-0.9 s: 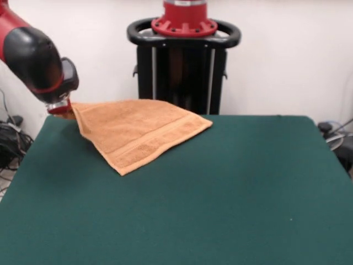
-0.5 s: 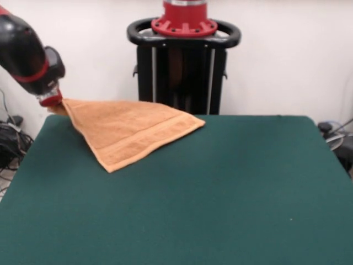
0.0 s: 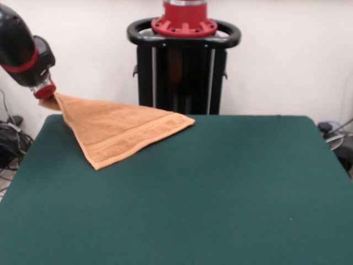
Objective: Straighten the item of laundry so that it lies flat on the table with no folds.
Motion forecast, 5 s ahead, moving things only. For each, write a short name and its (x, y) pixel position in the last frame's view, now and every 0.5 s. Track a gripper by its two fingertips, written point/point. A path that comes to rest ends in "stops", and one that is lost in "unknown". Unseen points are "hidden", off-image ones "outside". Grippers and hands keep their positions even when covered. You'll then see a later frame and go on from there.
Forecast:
gripper: (49, 95)/(49, 95) (50, 99)/(50, 99) (53, 104)/(49, 99) (55, 106)/(47, 96) (54, 105)/(46, 95) (52, 89)/(44, 79) (56, 86)/(49, 79) (65, 74)/(55, 73) (82, 59)/(70, 63) (78, 45)/(61, 51) (84, 34)/(64, 40)

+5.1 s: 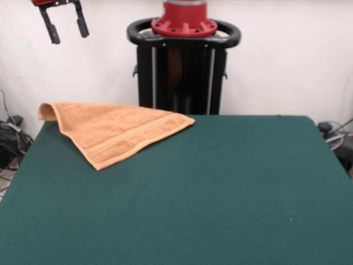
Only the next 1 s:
gripper: (84, 34)/(65, 38) (94, 62)/(79, 65) (107, 86)/(94, 90)

